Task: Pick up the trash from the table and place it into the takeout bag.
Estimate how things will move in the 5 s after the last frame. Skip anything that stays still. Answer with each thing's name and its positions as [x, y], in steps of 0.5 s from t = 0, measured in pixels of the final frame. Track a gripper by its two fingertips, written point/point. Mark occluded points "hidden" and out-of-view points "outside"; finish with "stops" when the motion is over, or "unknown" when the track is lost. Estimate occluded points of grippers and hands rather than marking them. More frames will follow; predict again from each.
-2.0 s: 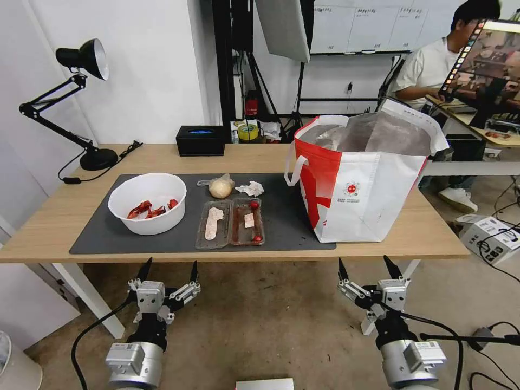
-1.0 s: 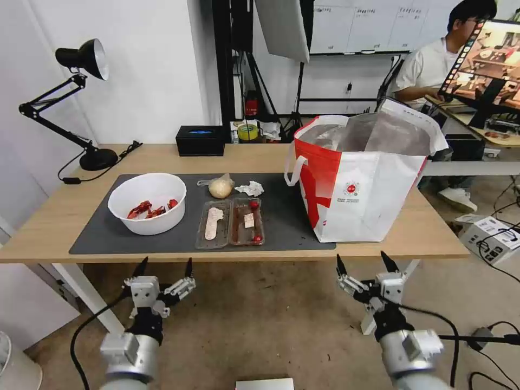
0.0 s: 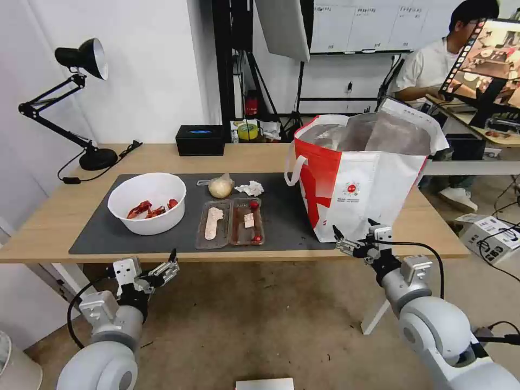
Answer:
robot's left gripper: [136, 258]/[175, 250] [138, 257]/[177, 248] [151, 253]/[183, 238] [185, 256]/[193, 226] [210, 255]/[217, 226] [221, 254]/[230, 226] [224, 251]/[232, 224] stops
robot's right gripper: [370, 221]/[334, 227] [368, 223]/[332, 229] [365, 226]/[330, 232] [354, 229]/[320, 236] [350, 230]/[316, 237] [346, 233]/[312, 239] [346, 235]/[312, 241] [347, 235]/[313, 241] [347, 237]/[313, 243] stops

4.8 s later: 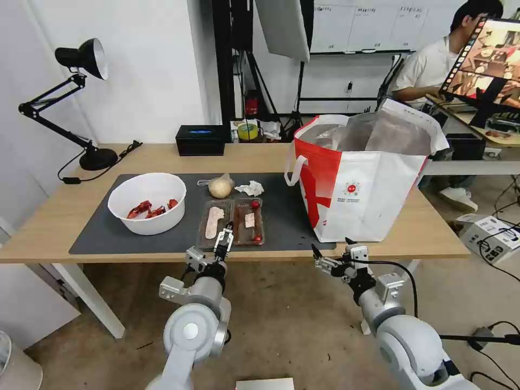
clear plastic clamshell box: [231, 223] [231, 223] [231, 222] [232, 219] [239, 218] [246, 219] stops
robot's left gripper: [225, 250]/[232, 222] [226, 248]/[233, 220] [224, 245]/[231, 217] [226, 240]/[231, 213] [220, 233]/[225, 206] [232, 217]/[239, 191] [227, 200]/[253, 195] [233, 202]/[250, 211] [238, 223]/[240, 225] [242, 227]/[242, 227] [240, 228]/[240, 228]
robot's right gripper: [347, 240]/[313, 246] [348, 241]/[314, 247] [347, 243]/[313, 249] [348, 244]/[314, 249] [347, 245]/[313, 251] [348, 245]/[314, 251] [350, 241]/[315, 247] [341, 235]/[308, 239] [310, 227]/[286, 220] [296, 212]/[275, 201] [282, 213]/[260, 199]

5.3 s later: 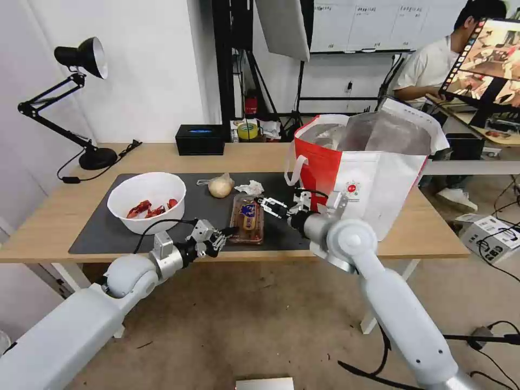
clear plastic clamshell box: [247, 219] [247, 219] [247, 219] [247, 219] [247, 219] [246, 219] [244, 219] [243, 219] [241, 218] [242, 200] [264, 146]
robot's left gripper: [239, 229]/[239, 229] [239, 230]/[239, 231] [240, 230]/[240, 231] [241, 229]/[241, 229] [242, 229]/[242, 229] [242, 229]/[242, 229] [241, 228]/[241, 228] [239, 227]/[239, 227] [227, 225]/[228, 225] [196, 233]/[196, 233] [184, 243]/[200, 252]
robot's right gripper: [278, 214]/[255, 200] [274, 214]/[249, 201] [265, 221]/[240, 209] [259, 221]/[234, 209] [256, 221]/[232, 209] [254, 220]/[230, 209] [251, 221]/[228, 210] [245, 221]/[234, 216] [245, 214]/[245, 214] [242, 196]/[242, 196] [273, 129]/[273, 129]

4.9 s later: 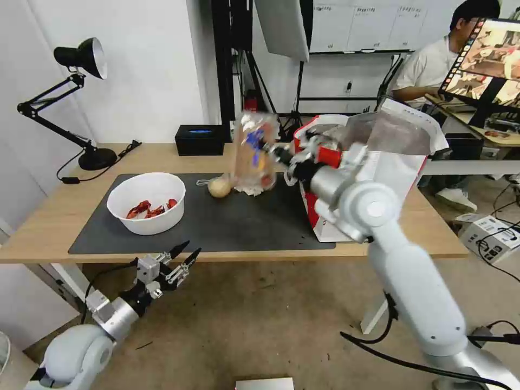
clear plastic clamshell box: [254, 151] [324, 110] [360, 107] [359, 113] [355, 119] hidden hidden hidden hidden hidden hidden
robot's left gripper: [187, 242]/[200, 250] [174, 241]/[204, 256] [180, 242]/[209, 258] [182, 244]/[211, 260] [183, 245]/[212, 260] [181, 244]/[210, 259] [179, 242]/[208, 258] [171, 242]/[201, 257] [147, 238]/[181, 245] [134, 246]/[170, 250] [132, 254]/[168, 258]
robot's right gripper: [260, 143]/[260, 143] [345, 95]/[345, 95] [377, 99]/[376, 99] [364, 105]/[364, 105] [363, 114]/[361, 111] [367, 120]/[354, 104] [370, 122]/[349, 100] [353, 119]/[323, 109] [330, 155]/[293, 170] [331, 214]/[295, 224] [341, 244]/[305, 249]

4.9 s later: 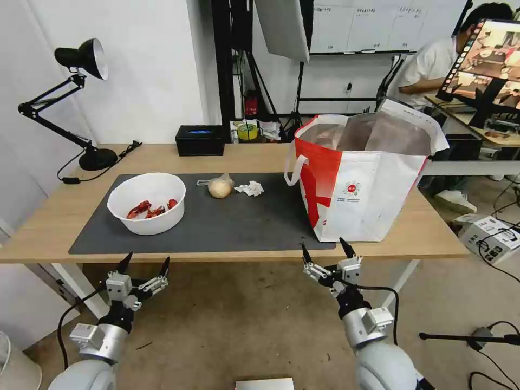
robot's left gripper: [132, 254]/[168, 258] [132, 256]/[169, 259] [132, 257]/[169, 261] [133, 257]/[170, 261] [132, 260]/[170, 264] [133, 259]/[170, 263] [137, 259]/[174, 264] [139, 257]/[176, 262] stops
robot's right gripper: [340, 237]/[303, 244] [340, 250]/[303, 254] [336, 252]/[300, 256] [308, 239]/[274, 248] [270, 207]/[238, 217] [263, 187]/[232, 191] [268, 183]/[239, 182] [273, 189]/[245, 186] [274, 189]/[246, 187] [269, 185]/[241, 186] [268, 185]/[240, 188]

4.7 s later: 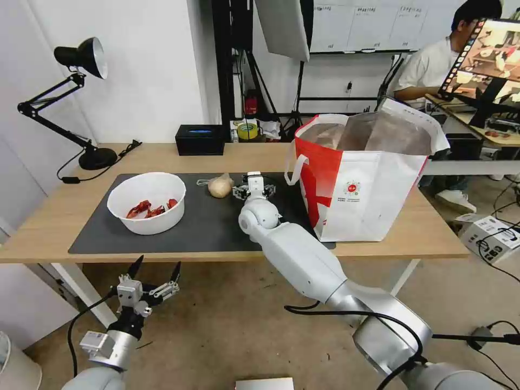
crumpled white tissue: [250, 188] [250, 188] [250, 188] [250, 188] [250, 188] [250, 188] hidden hidden [258, 173] [262, 164] [280, 147]
robot's right gripper: [268, 184]/[240, 186] [268, 185]/[241, 188] [267, 186]/[239, 188] [266, 185]/[239, 187] [263, 187]/[242, 189] [260, 191]/[245, 192] [254, 192]/[251, 192] [253, 187]/[253, 187] [259, 174]/[259, 174] [258, 170]/[258, 170] [278, 155]/[278, 155]

